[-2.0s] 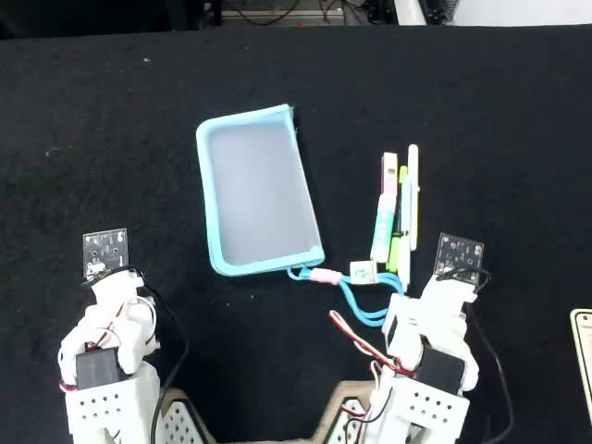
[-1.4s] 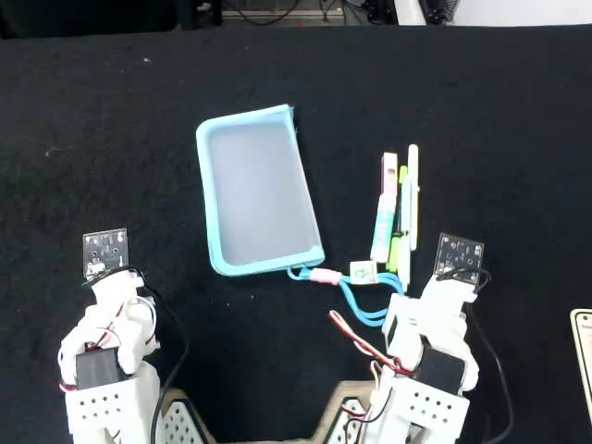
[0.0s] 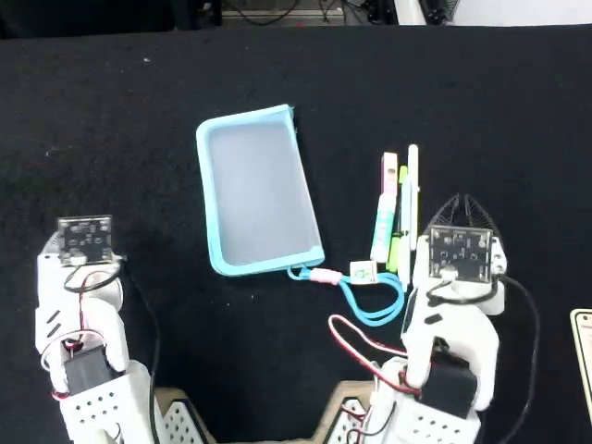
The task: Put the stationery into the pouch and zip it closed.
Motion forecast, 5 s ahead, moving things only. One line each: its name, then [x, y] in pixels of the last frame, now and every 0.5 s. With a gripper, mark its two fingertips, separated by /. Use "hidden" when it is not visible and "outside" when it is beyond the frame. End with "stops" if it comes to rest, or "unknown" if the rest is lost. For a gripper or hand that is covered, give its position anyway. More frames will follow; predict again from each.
left gripper: [62, 228]/[69, 228] [90, 207]/[96, 205] [117, 210]/[123, 209] [125, 212]/[131, 211] [125, 212]/[131, 211] [125, 212]/[131, 211] [125, 212]/[131, 211] [125, 212]/[131, 211] [125, 212]/[131, 211] [127, 212]/[134, 211] [171, 217]/[181, 220]
right gripper: [459, 194]/[466, 194] [415, 206]/[423, 204] [340, 245]/[352, 237] [316, 263]/[336, 247] [322, 277]/[349, 258] [330, 294]/[351, 277] [307, 302]/[327, 285] [311, 297]/[327, 284] [324, 290]/[334, 282] [329, 281]/[336, 276] [285, 261]/[292, 255]

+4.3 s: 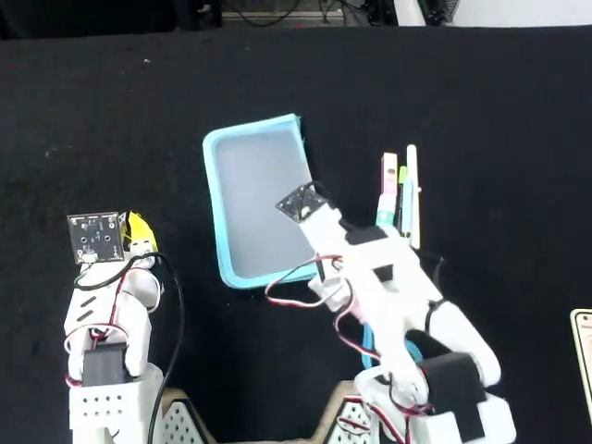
translucent blue zipper pouch: [264, 202] [254, 196] [237, 179] [220, 164] [204, 159] [196, 175] [189, 187] [190, 185] [194, 202] stops
left gripper: [125, 212]/[131, 211] [150, 214]/[158, 215] [188, 223]/[205, 227] [201, 235]/[226, 242] [215, 248]/[235, 261] [188, 241]/[212, 250] [168, 237]/[195, 243] [176, 245]/[202, 255] [182, 252]/[209, 263] [201, 263]/[230, 279] [211, 267]/[240, 284]
right gripper: [331, 286]/[338, 280] [307, 270]/[313, 265] [260, 233]/[267, 227] [237, 210]/[245, 204] [237, 240]/[243, 234] [242, 250]/[249, 245] [247, 259]/[254, 253] stops

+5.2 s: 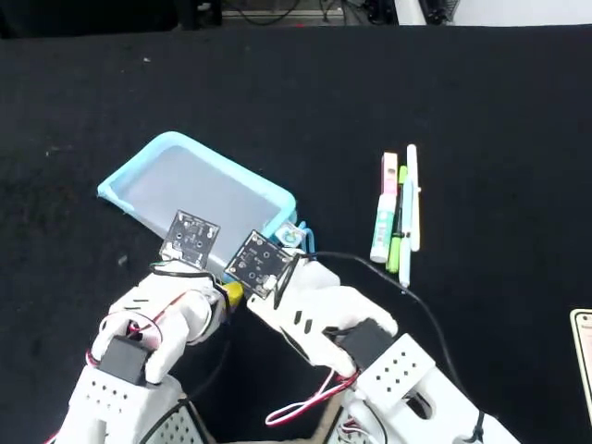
translucent blue zipper pouch: [198, 203] [192, 198] [215, 191] [230, 187] stops
left gripper: [211, 266]/[240, 282] [194, 254]/[231, 274] [192, 253]/[210, 262] [191, 253]/[197, 255] stops
right gripper: [249, 259]/[255, 253] [249, 259]/[255, 253] [249, 261]/[255, 255] [241, 278]/[249, 268] [234, 291]/[246, 277] [232, 296]/[248, 279] [244, 292]/[263, 273] [259, 285]/[281, 265] [272, 287]/[295, 267] [256, 290]/[278, 269] [249, 287]/[270, 265]

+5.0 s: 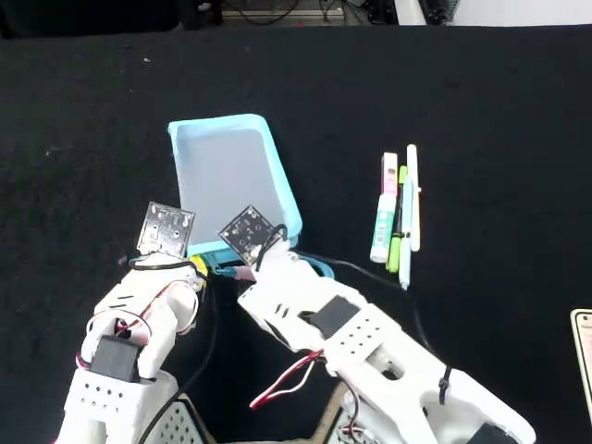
left gripper: [190, 253]/[196, 255] [188, 251]/[194, 254] [184, 250]/[191, 253] [184, 250]/[191, 253] [186, 248]/[193, 250] [183, 245]/[190, 247] [171, 238]/[178, 240] [156, 209]/[164, 212] [149, 183]/[158, 186] [152, 176]/[160, 179] [154, 176]/[163, 179]
right gripper: [249, 287]/[270, 265] [243, 281]/[258, 265] [240, 272]/[246, 265] [243, 275]/[249, 268] [274, 248]/[280, 243] [317, 225]/[324, 221] [346, 215]/[354, 211] [345, 201]/[353, 198] [348, 186]/[355, 182] [350, 179]/[357, 175] [352, 175]/[359, 171]

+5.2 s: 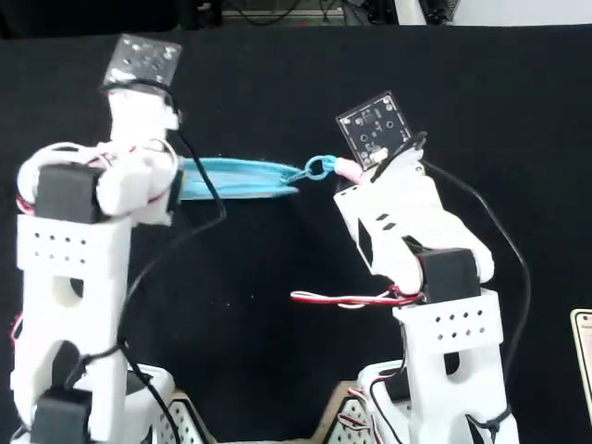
translucent blue zipper pouch: [228, 179] [235, 184] [242, 189] [248, 190] [253, 186] [260, 185] stops
white and teal glue stick: hidden hidden hidden [383, 228] [383, 228] [383, 228] [380, 223] [402, 216] hidden hidden hidden
left gripper: [155, 177]/[164, 179] [164, 180]/[172, 182] [172, 182]/[180, 185] [179, 184]/[187, 187] [184, 185]/[191, 188] [192, 186]/[200, 188] stops
right gripper: [352, 173]/[360, 169] [363, 184]/[377, 177] [373, 194]/[395, 185] [379, 203]/[405, 194] [377, 210]/[404, 206] [376, 211]/[400, 210] [374, 206]/[392, 206] [397, 197]/[413, 199] [459, 228]/[475, 234] [489, 254]/[505, 259] [487, 255]/[504, 258]

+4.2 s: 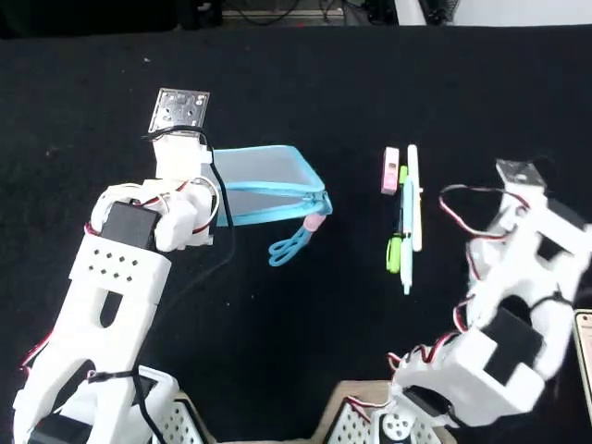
white and teal glue stick: hidden hidden hidden hidden hidden hidden [376, 187] [357, 178] [335, 167] [312, 155] hidden
right gripper: [489, 253]/[505, 259] [488, 254]/[504, 259] [487, 256]/[503, 258] [489, 254]/[505, 256] [491, 252]/[508, 254] [445, 224]/[465, 223] [367, 180]/[393, 174] [333, 159]/[359, 150] [309, 145]/[335, 132] [285, 130]/[311, 115] [420, 218]/[454, 218]

